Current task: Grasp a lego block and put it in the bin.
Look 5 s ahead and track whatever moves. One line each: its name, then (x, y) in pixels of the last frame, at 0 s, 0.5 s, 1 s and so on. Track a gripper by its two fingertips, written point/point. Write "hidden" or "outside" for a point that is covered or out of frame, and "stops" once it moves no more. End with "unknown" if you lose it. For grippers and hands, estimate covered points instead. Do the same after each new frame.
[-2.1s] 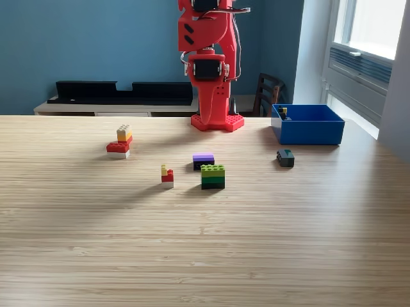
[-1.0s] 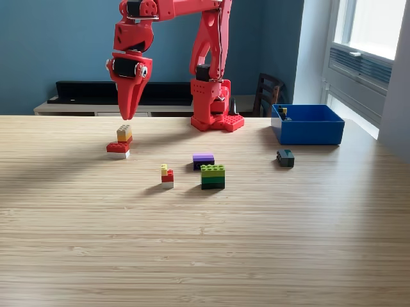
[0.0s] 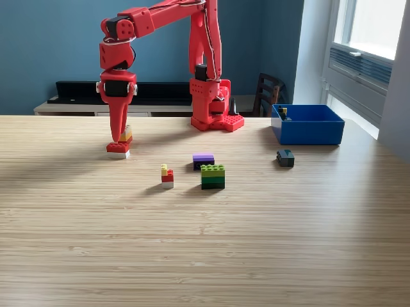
red and white lego block: (118, 150) (118, 150) (118, 149) (164, 140) (218, 130) (256, 119) (286, 109) (304, 107) (305, 123) hidden hidden
gripper: (119, 136)/(114, 143) (117, 148)/(112, 156) (116, 154)/(113, 157) (120, 157)/(115, 159) (202, 139)/(201, 140) (274, 123)/(277, 124) (297, 113)/(302, 113) (302, 107)/(307, 107) (299, 110)/(314, 109) (269, 124)/(269, 124) (210, 137)/(210, 137)

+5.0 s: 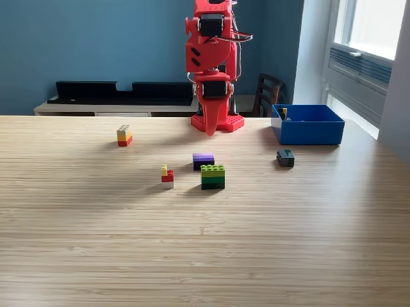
gripper: (211, 137)/(211, 137) (201, 139)/(201, 139) (194, 143)/(194, 143) (186, 142)/(186, 142) (182, 142)/(182, 142) (182, 142)/(182, 142) (183, 142)/(183, 142) (179, 144)/(179, 144) (196, 134)/(196, 134) (206, 131)/(208, 130) (203, 158)/(204, 163)

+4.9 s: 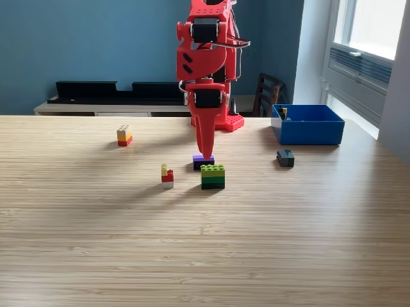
green lego block: (213, 177) (213, 177) (213, 176) (215, 175) (220, 160) (250, 131) (295, 103) (310, 95) (319, 118) stops
gripper: (203, 156)/(205, 162) (202, 168)/(202, 175) (202, 185)/(201, 191) (212, 186)/(211, 189) (214, 175)/(214, 178) (244, 137)/(246, 139) (307, 108)/(312, 109) (307, 104)/(312, 105) (307, 105)/(331, 107) (288, 118)/(288, 118) (224, 132)/(224, 132)

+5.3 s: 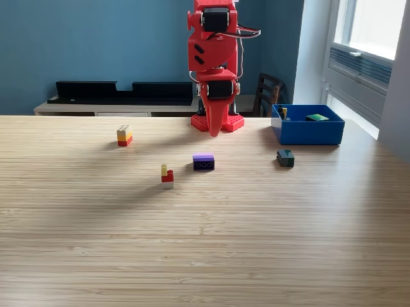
purple lego block: (204, 162) (204, 162) (204, 162) (204, 162) (203, 156) (202, 150) (230, 133) (266, 113) (294, 99) (311, 91) (300, 121)
gripper: (215, 138)/(215, 138) (205, 140)/(205, 140) (196, 146)/(196, 152) (201, 149)/(202, 161) (200, 160)/(201, 170) (199, 159)/(199, 164) (224, 116)/(226, 119) (255, 112)/(262, 116) (296, 103)/(308, 105) (303, 97)/(315, 98) (302, 97)/(327, 100)

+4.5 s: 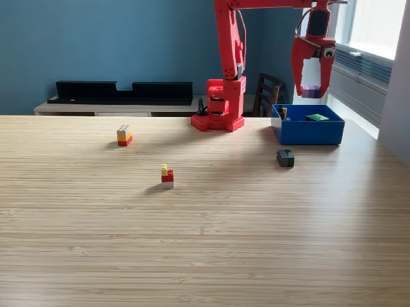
purple lego block: (311, 91) (300, 121) (300, 121) (300, 121) (300, 121) (300, 121) (300, 121) (300, 121) (300, 121) (300, 121) hidden
gripper: (303, 97)/(315, 98) (302, 97)/(327, 100) (296, 102)/(297, 102) (248, 114)/(248, 114) (226, 116)/(226, 116) (213, 124)/(213, 124) (243, 137)/(244, 138) (253, 140)/(278, 146) (273, 134)/(304, 136) (272, 148)/(303, 154) (280, 157)/(311, 164)

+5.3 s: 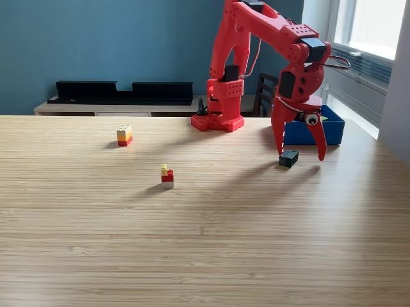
dark grey lego block: (288, 159) (289, 159) (290, 159) (296, 148) (308, 122) (319, 96) (308, 94) (301, 112) hidden hidden hidden
gripper: (285, 158)/(313, 165) (282, 160)/(308, 166) (282, 167)/(298, 171) (283, 154)/(289, 157) (295, 123)/(301, 126) (314, 100)/(322, 101) (302, 97)/(309, 98) (298, 98)/(326, 105) (291, 105)/(291, 105) (244, 125)/(244, 125) (228, 131)/(228, 131)

